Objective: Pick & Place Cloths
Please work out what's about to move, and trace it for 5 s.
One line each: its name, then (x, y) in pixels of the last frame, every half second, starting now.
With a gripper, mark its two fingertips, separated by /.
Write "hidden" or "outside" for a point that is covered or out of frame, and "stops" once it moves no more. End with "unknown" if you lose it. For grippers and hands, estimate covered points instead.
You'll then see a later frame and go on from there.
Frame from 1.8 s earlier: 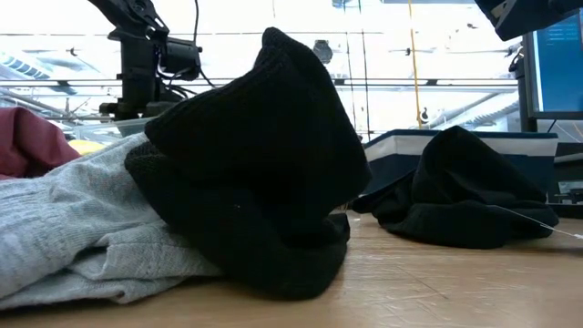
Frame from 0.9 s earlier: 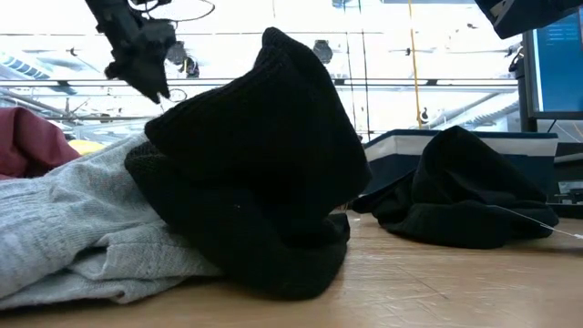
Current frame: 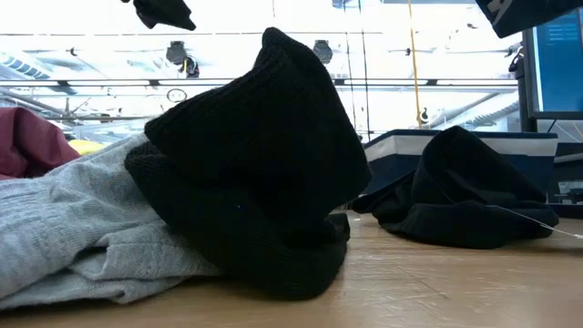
black knit sock: (255, 169) (255, 169) (255, 169) (255, 169) (255, 169) (254, 174) (251, 188) (248, 201) (251, 200) (256, 195) (261, 190)
robot's left gripper: (196, 27)/(190, 15) (185, 47)/(171, 30) (167, 55)/(145, 36) (164, 49)/(141, 29) (166, 44)/(143, 23) (167, 41)/(144, 19) (169, 36)/(146, 13) (169, 35)/(145, 13) (169, 35)/(146, 13) (171, 31)/(147, 8) (171, 31)/(147, 7)
robot's right gripper: (530, 18)/(486, 40) outside/(476, 10) outside outside (327, 13)/(300, 37) (296, 99)/(279, 107) (300, 112)/(284, 120) (289, 176)/(270, 177) (287, 228)/(270, 220) (292, 259)/(290, 257) (288, 205)/(287, 205)

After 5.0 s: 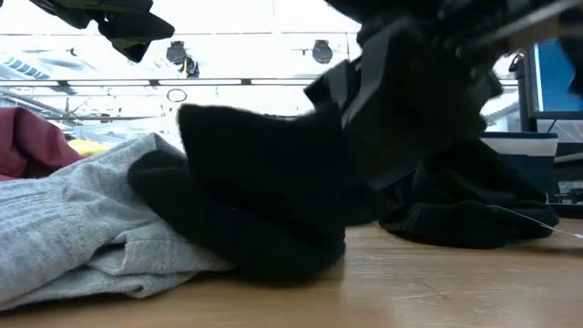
black knit sock: (261, 190) (255, 155) (223, 123) (219, 45) (218, 13) (220, 13) (216, 20) (207, 32) (199, 44) (197, 56) (196, 58)
robot's left gripper: (171, 31)/(147, 7) (171, 30)/(147, 6) (173, 21)/outside outside outside outside outside outside outside outside outside
robot's right gripper: (288, 205)/(287, 205) outside outside outside outside outside outside outside outside outside outside

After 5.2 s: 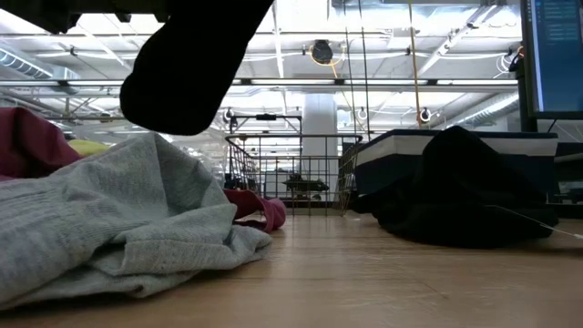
black knit sock: (195, 56) (202, 50) (185, 35) (183, 45) (177, 58) (162, 98) (164, 120) (166, 142) (167, 152) (168, 157) (169, 158)
robot's left gripper: outside outside outside outside (194, 16)/(194, 16) (186, 53)/(186, 53) (195, 88)/(195, 88) (191, 122)/(191, 122) (183, 140)/(183, 140) (175, 149)/(175, 149) (172, 152)/(180, 148)

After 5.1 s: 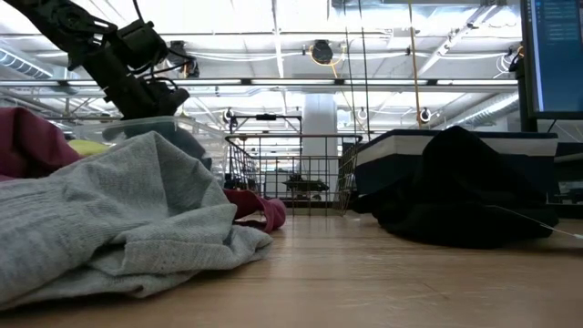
black garment with white tag: (461, 194) (461, 194) (461, 194) (461, 194) (461, 194) (461, 194) (461, 194) (463, 196) (458, 190) (439, 166) (414, 106)
robot's left gripper: (172, 153)/(182, 148) (172, 140)/(185, 132) (182, 115)/(193, 107) (200, 89)/(204, 78) (215, 38)/(211, 23) (201, 21)/(191, 1) (197, 36)/(187, 16) (197, 37)/(187, 16) (202, 26)/(192, 4) (206, 15)/outside (237, 18)/outside
robot's right gripper: outside outside outside (443, 4)/(400, 18) (429, 36)/(402, 42) (443, 103)/(427, 100) (455, 126)/(440, 124) (483, 208)/(468, 201) (475, 219)/(471, 217) (418, 156)/(417, 157) outside

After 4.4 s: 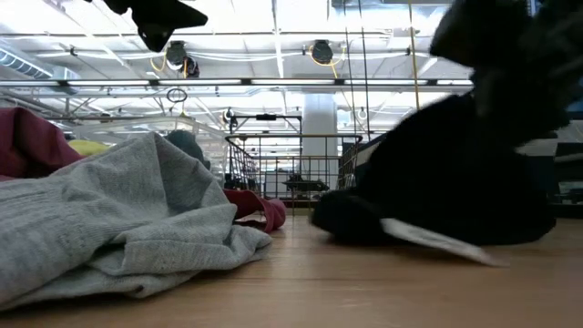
black garment with white tag: (445, 179) (419, 118) (393, 57) (385, 31) (381, 33) (375, 37) (382, 34) (379, 45) (381, 63) (377, 56) (360, 55)
robot's left gripper: (205, 19)/outside (227, 19)/outside outside outside outside outside (390, 16)/outside (376, 40)/(376, 39) (354, 77)/(354, 77) (329, 4)/(329, 4) outside
robot's right gripper: (434, 179)/(434, 179) (382, 12)/(382, 13) outside outside outside outside outside outside outside outside outside

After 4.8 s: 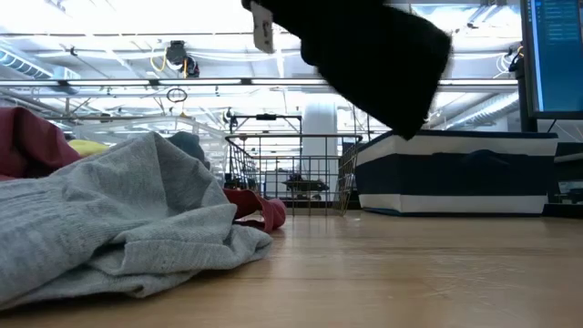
black garment with white tag: (369, 50) (347, 63) (326, 76) (304, 89) (294, 106) (288, 115) (291, 134) (296, 160) (297, 170) (296, 175) (296, 179)
robot's left gripper: outside outside (315, 9)/(315, 9) (295, 36)/(295, 36) (283, 58)/(283, 58) (281, 69)/(281, 69) (287, 78)/(287, 78) (296, 111)/(296, 111) (302, 142)/(302, 142) (304, 159)/(304, 159) (306, 159)/(314, 159)

